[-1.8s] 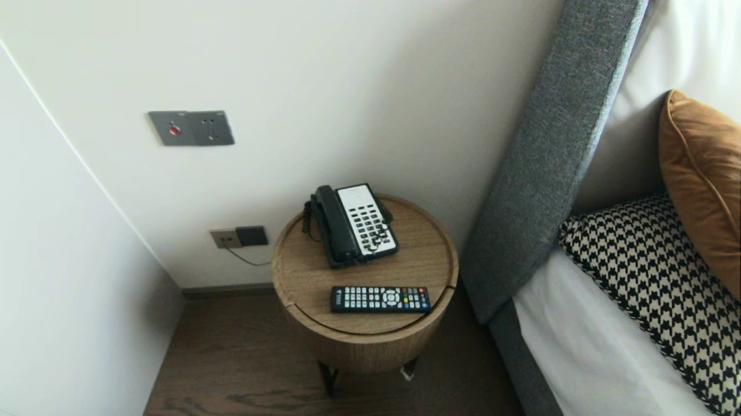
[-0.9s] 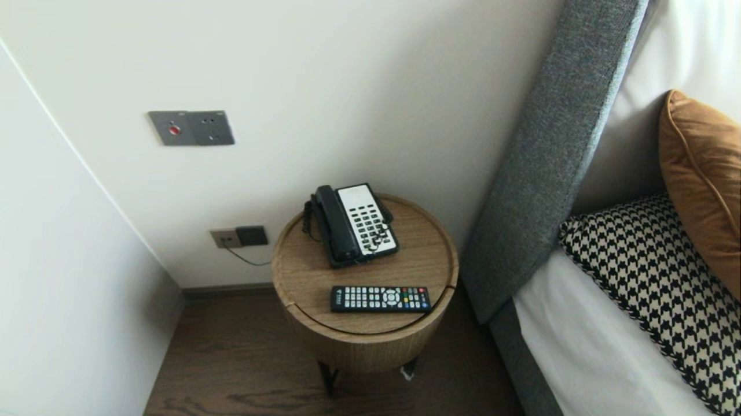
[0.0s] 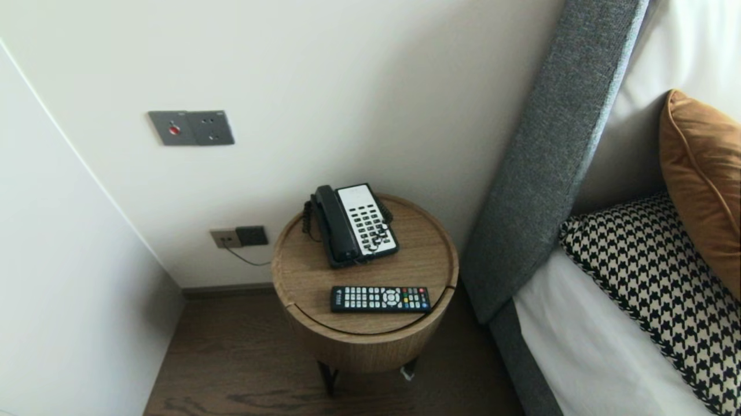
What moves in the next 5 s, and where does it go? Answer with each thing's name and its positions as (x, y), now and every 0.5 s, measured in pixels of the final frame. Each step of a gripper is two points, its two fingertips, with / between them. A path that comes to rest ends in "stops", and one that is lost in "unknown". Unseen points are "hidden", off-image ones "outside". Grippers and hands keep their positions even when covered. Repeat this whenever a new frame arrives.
curved wooden nightstand drawer: (370, 313) (370, 313) (370, 313) (370, 313) (370, 313) (370, 313) (370, 313) (370, 313) (370, 314) (371, 320) (373, 333)
robot's right gripper: (737, 280)/(740, 279) (580, 260)/(582, 259) (476, 298)/(478, 297) (418, 339)/(420, 337) (384, 350)/(386, 348) (367, 351)/(369, 349) (358, 341)/(359, 340) (363, 334)/(364, 333) (363, 330)/(365, 329) (367, 338)/(368, 336) (372, 354)/(373, 353)

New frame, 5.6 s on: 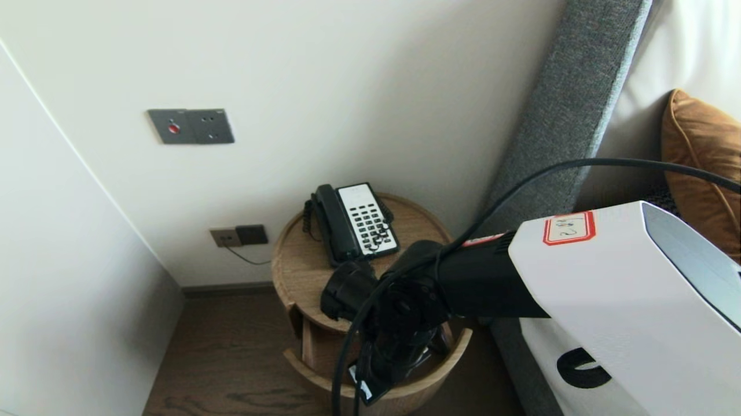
curved wooden nightstand drawer: (375, 349) (377, 360) (379, 371) (380, 379) stops
robot's right gripper: (381, 381)/(383, 379) (383, 399)/(385, 397) outside/(390, 415) outside (376, 401)/(378, 399) (365, 336)/(367, 335) (370, 319)/(391, 290) (373, 314)/(390, 268) (383, 316)/(390, 264) (372, 324)/(383, 274) (372, 316)/(384, 267)

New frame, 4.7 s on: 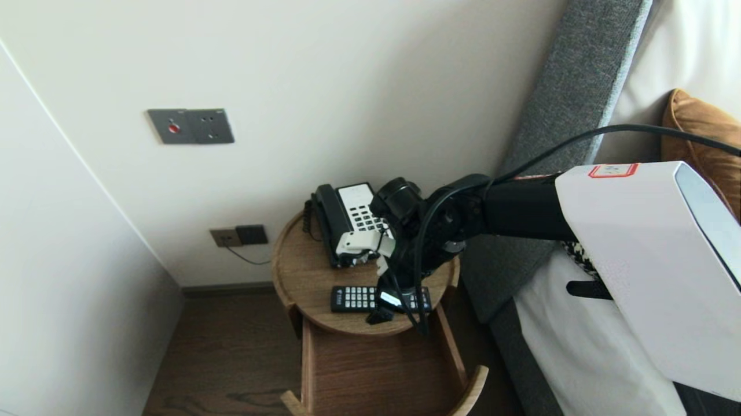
robot's right gripper: (370, 320)/(382, 271) (372, 317)/(384, 268) (374, 323)/(386, 275) (377, 329)/(388, 281) (378, 330)/(389, 282) (378, 329)/(390, 281) (379, 325)/(392, 277) (381, 325)/(393, 277) (385, 313)/(391, 288) stops

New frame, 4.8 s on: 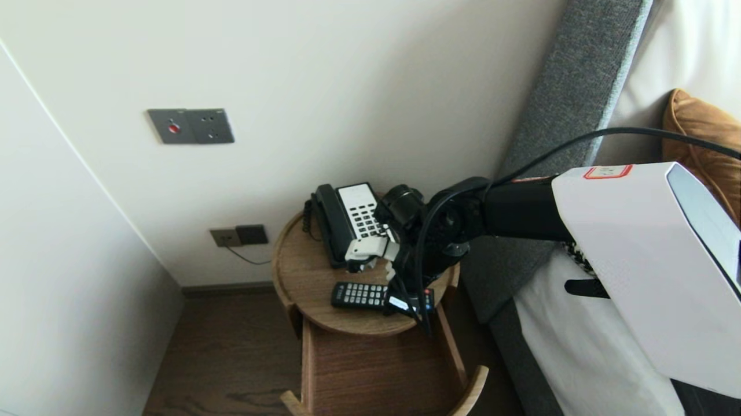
black remote control: (383, 298) (391, 303) (397, 305) (394, 306) (390, 306) stops
robot's right gripper: (386, 311)/(392, 286) (395, 316)/(400, 291) (401, 319)/(406, 294) (397, 319)/(403, 293) (394, 320)/(400, 295) (394, 321)/(400, 296) (395, 321)/(400, 296) (394, 322)/(400, 296) (393, 323)/(399, 297) (392, 326)/(399, 297) (385, 328)/(396, 286)

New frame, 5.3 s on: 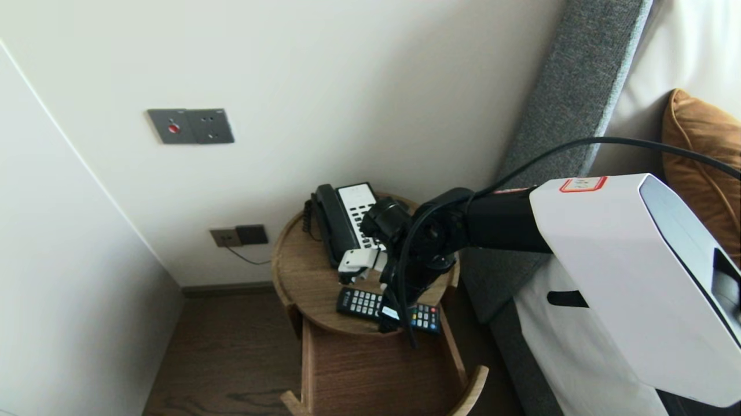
black remote control: (388, 311) (388, 309) (389, 307) (388, 305) (390, 326) (389, 353) (386, 369) (383, 384) (373, 392) stops
robot's right gripper: (382, 329)/(395, 283) (383, 323)/(392, 289) (385, 319)/(391, 294) (384, 317)/(390, 291) (389, 341)/(396, 313) (383, 367)/(389, 335) (382, 390)/(388, 356) (379, 400)/(385, 366) (371, 407)/(377, 374) stops

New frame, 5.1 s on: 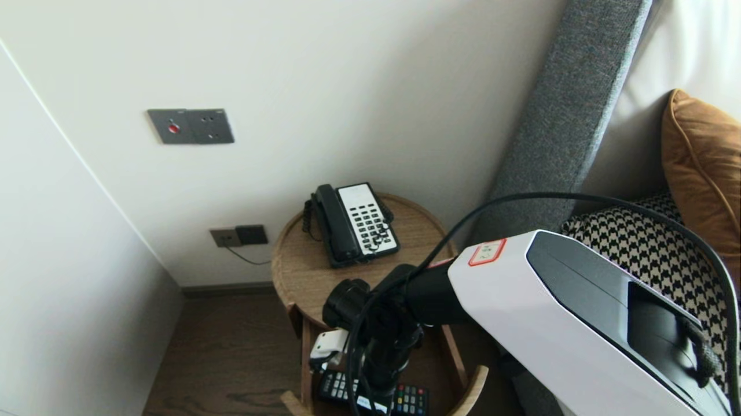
robot's right gripper: (369, 408)/(376, 377) (367, 399)/(374, 369) (363, 386)/(371, 358) (371, 393)/(379, 365) (370, 395)/(379, 366) (368, 395)/(378, 366) (365, 399)/(377, 370) (367, 404)/(379, 376) stops

